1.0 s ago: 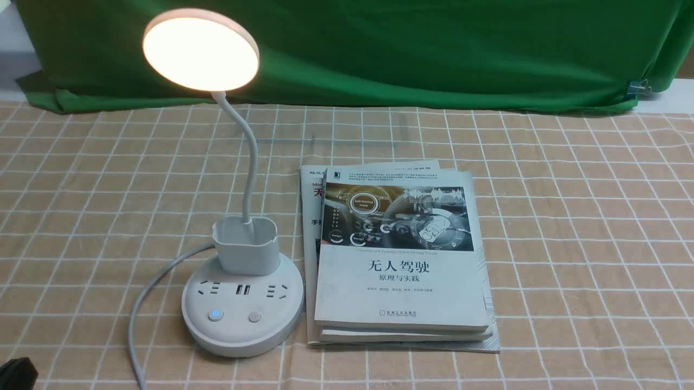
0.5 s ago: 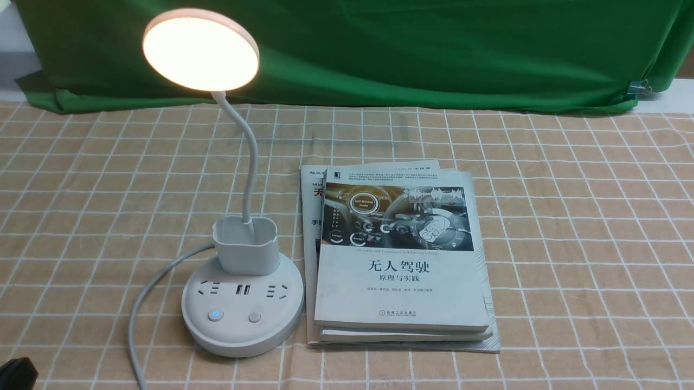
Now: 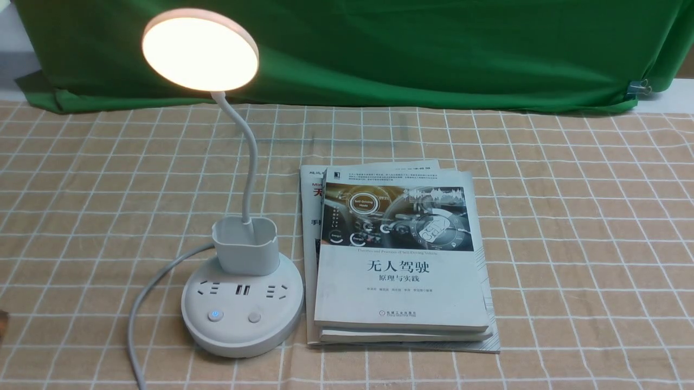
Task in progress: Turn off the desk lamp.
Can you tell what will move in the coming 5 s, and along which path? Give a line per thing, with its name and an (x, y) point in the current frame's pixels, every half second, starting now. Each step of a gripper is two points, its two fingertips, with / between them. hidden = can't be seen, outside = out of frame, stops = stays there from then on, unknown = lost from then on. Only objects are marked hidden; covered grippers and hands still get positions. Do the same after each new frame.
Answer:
robot's left gripper: outside (35, 277)/(35, 277) (167, 339)/(167, 339) (269, 300)/(269, 300) (262, 309)/(262, 309) (263, 290)/(263, 290) (264, 307)/(264, 307) (262, 285)/(262, 285) (264, 305)/(264, 305) (262, 292)/(262, 292) (201, 267)/(201, 267)

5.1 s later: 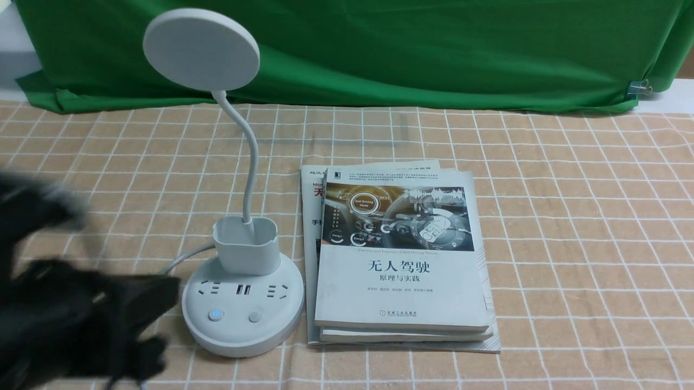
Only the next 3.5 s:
robot's left gripper: (177, 277)/(177, 277) (133, 327)/(133, 327) (132, 333)/(132, 333) (10, 333)/(10, 333) (25, 354)/(25, 354) stops

